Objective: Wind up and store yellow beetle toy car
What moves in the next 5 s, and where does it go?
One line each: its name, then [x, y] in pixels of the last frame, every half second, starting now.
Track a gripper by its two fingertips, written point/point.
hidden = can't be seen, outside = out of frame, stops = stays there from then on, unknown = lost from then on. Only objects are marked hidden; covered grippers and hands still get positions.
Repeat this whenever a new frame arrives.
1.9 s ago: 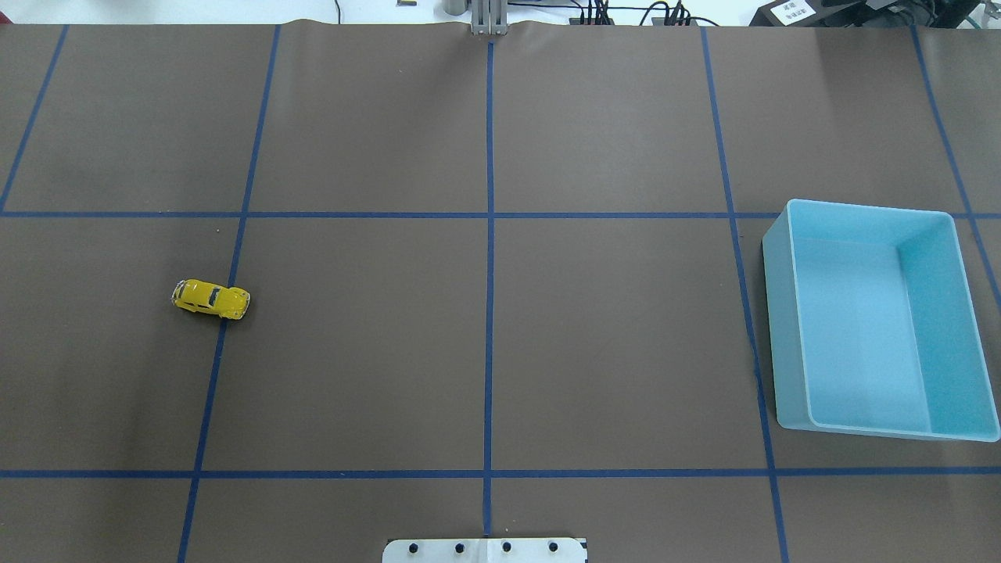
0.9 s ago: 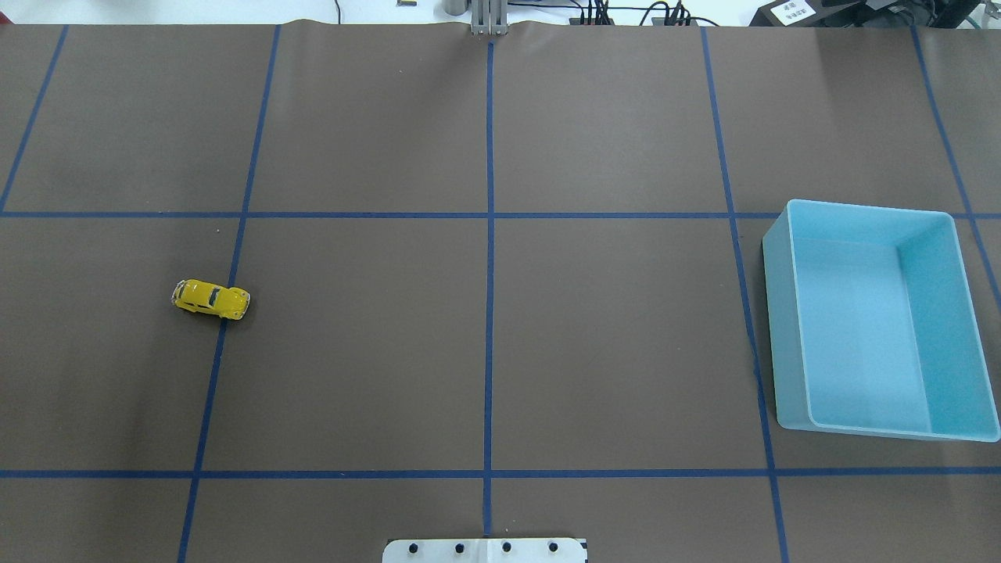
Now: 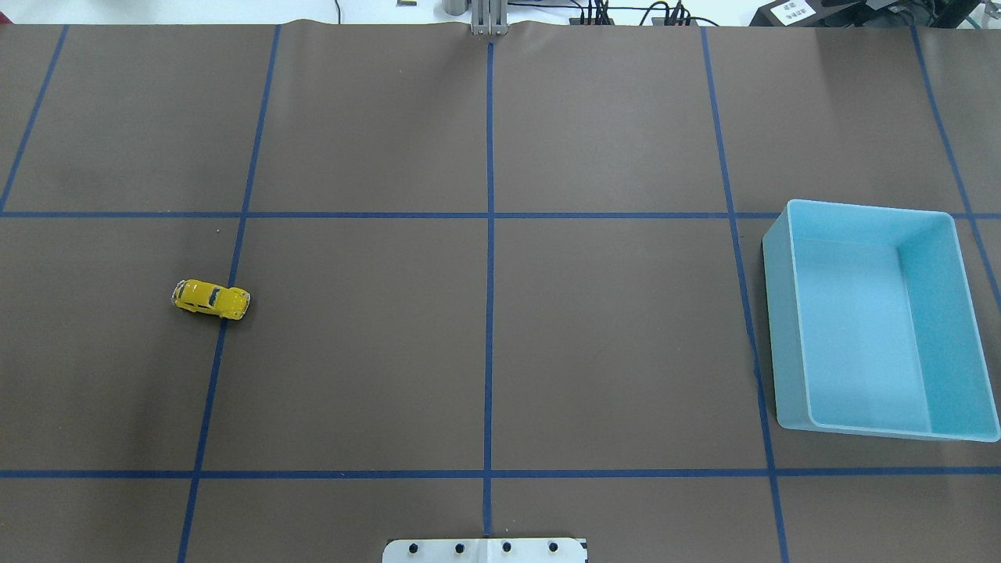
robot's left gripper: outside outside outside [53, 231]/[91, 276] [146, 268]/[167, 323] [192, 281]/[196, 341] [205, 278]/[194, 338] [219, 263]/[207, 320] [232, 254]/[220, 309] [235, 260]/[223, 315] [234, 266]/[220, 320]

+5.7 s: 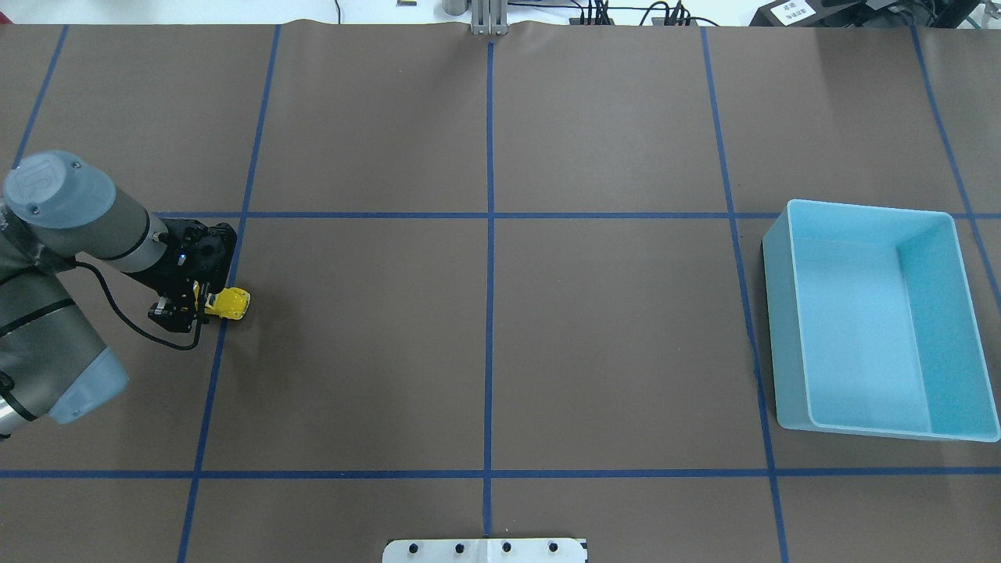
yellow beetle toy car: [211, 299] [211, 299] [215, 290] [203, 280] [201, 286] [211, 291] [212, 292] [210, 296] [200, 295] [185, 294] [169, 295]
robot's left gripper: [226, 270]/[211, 323] [228, 276]/[215, 322] [233, 283]/[226, 308] [220, 273]/[214, 299] [220, 278]/[214, 304] [228, 285]/[224, 310] [229, 288]/[225, 313] [226, 291]/[221, 317] [211, 288]/[206, 313] [205, 288]/[200, 313] [189, 289]/[183, 314]

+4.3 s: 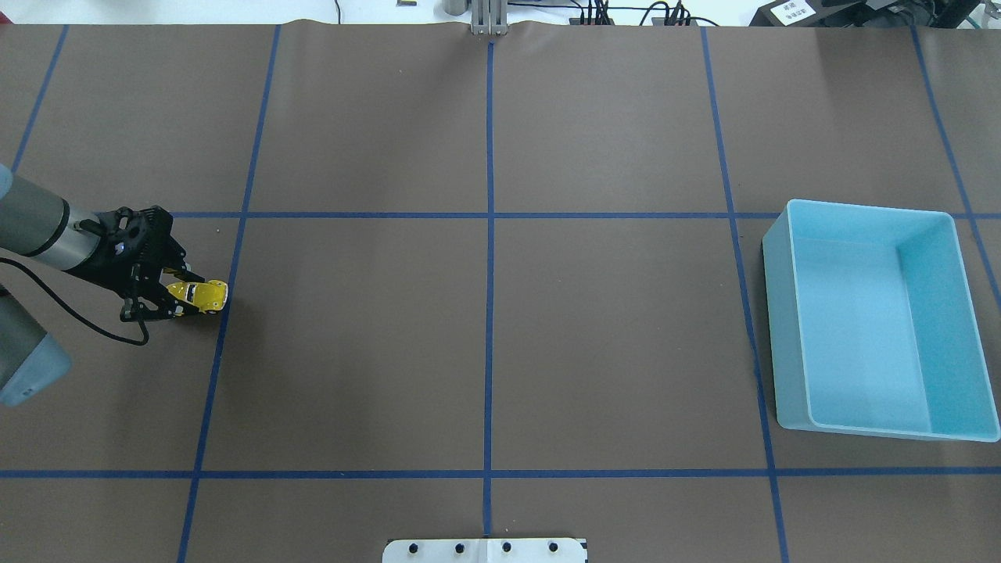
yellow beetle toy car: [191, 294] [174, 295] [151, 294] [116, 291] [87, 289] [75, 290] [213, 301] [436, 315] [644, 326] [723, 330] [723, 330]
robot's left gripper: [208, 289]/[203, 314] [194, 287]/[189, 312] [172, 292]/[165, 317] [135, 286]/[127, 310] [104, 283]/[95, 308] [74, 277]/[62, 308] [50, 273]/[30, 327] [43, 262]/[27, 316] [45, 244]/[47, 293] [30, 247]/[51, 281] outside/[11, 253]

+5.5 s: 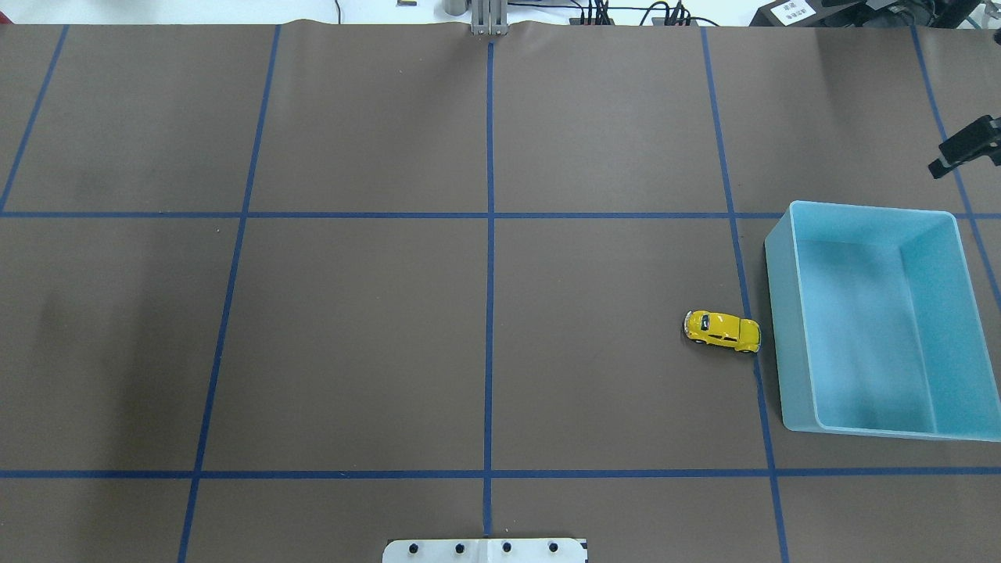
robot's right gripper: [953, 177]/outside [810, 172]/[859, 145] [747, 217]/[787, 183] [710, 267]/[737, 223] [715, 266]/[735, 218] [712, 293]/[730, 241] [712, 324]/[723, 272] [709, 341]/[718, 289] [709, 352]/[717, 300] [714, 354]/[722, 303] [720, 348]/[724, 320]

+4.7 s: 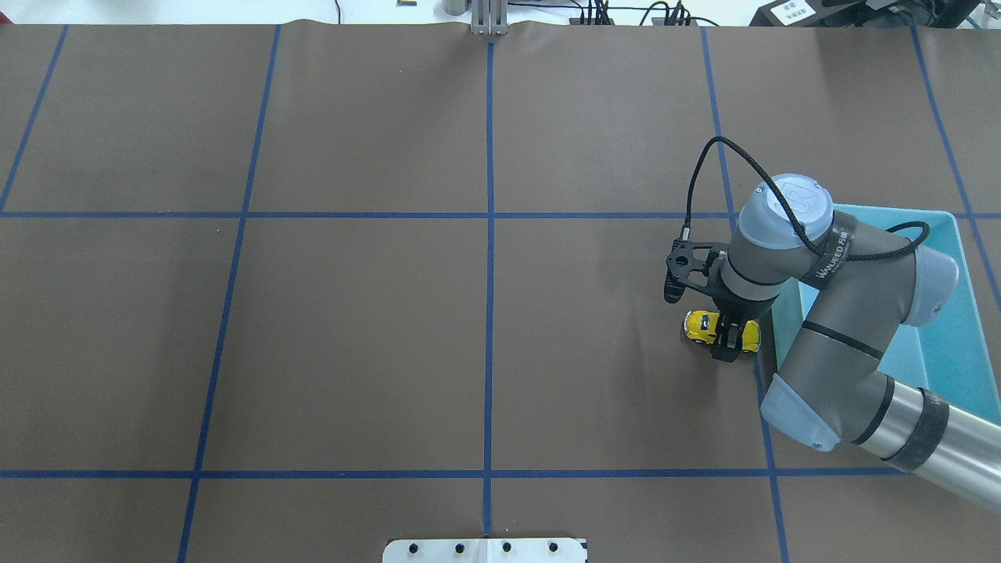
yellow beetle toy car: [723, 330] [729, 328] [768, 309] [826, 307] [863, 306] [858, 305] [848, 305] [840, 308] [823, 319] stops
robot's right gripper: [718, 354]/[724, 307] [721, 346]/[724, 320] [752, 330]/[757, 302] [821, 324]/[822, 295] [869, 325]/[868, 296] [853, 317]/[853, 290] [847, 319]/[846, 293] [836, 322]/[836, 296] [837, 325]/[838, 298] [838, 334]/[838, 281] [917, 313]/[925, 261]

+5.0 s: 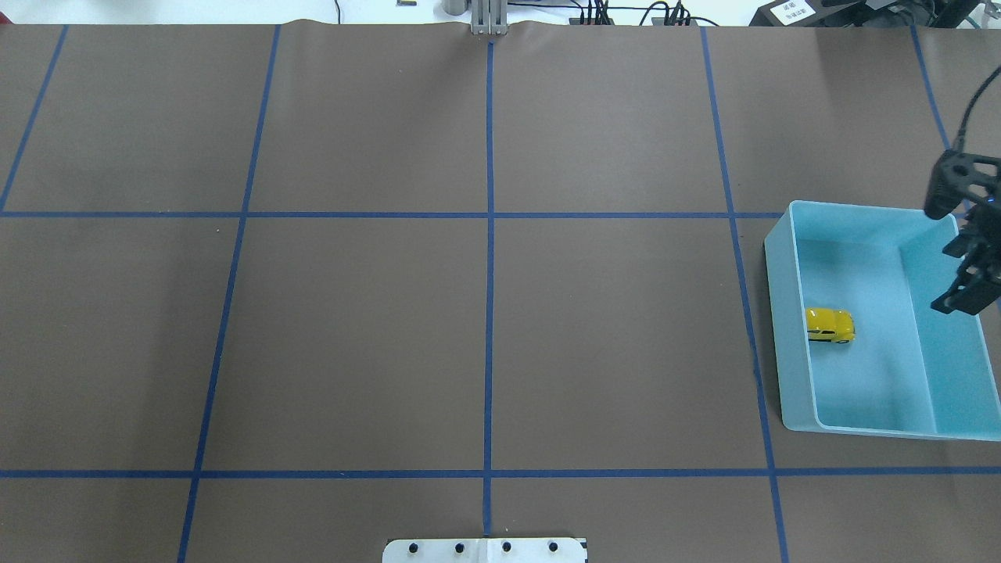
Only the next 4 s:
robot's right gripper: [917, 313]/[925, 261] outside outside outside outside outside outside outside outside

